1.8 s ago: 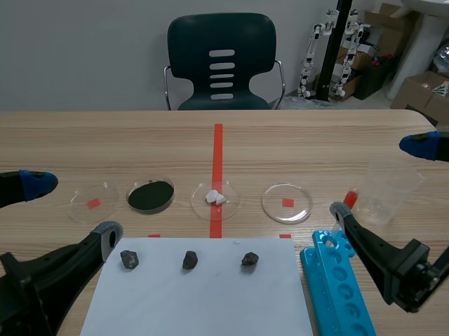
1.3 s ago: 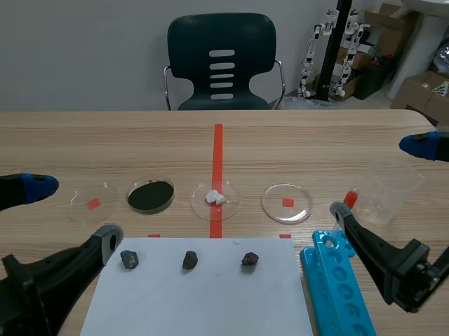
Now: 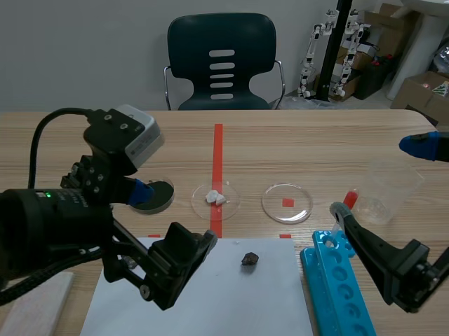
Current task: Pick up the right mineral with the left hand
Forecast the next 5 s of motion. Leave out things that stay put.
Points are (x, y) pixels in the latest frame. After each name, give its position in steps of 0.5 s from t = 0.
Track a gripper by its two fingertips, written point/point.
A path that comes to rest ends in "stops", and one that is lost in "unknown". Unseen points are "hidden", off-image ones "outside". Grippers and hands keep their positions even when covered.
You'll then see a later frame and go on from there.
robot's left gripper: (155, 202)/(211, 236) (208, 214)/(267, 254) (226, 223)/(279, 258) (233, 229)/(278, 257) (235, 243)/(279, 271) (240, 249)/(269, 268) (244, 252)/(262, 263) (250, 256)/(259, 261) (251, 257)/(258, 261) (251, 256)/(258, 261) (259, 236)/(266, 241)

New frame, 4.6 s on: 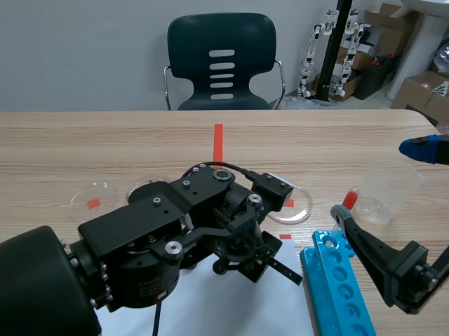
dark brown mineral: hidden hidden hidden (170, 228) (134, 254) (104, 266) (92, 252) stops
robot's left gripper: (251, 256)/(258, 261) (261, 229)/(268, 233) (243, 224)/(251, 229) (178, 222)/(185, 228) (125, 255)/(133, 261) (97, 262)/(105, 269) (84, 251)/(93, 258) stops

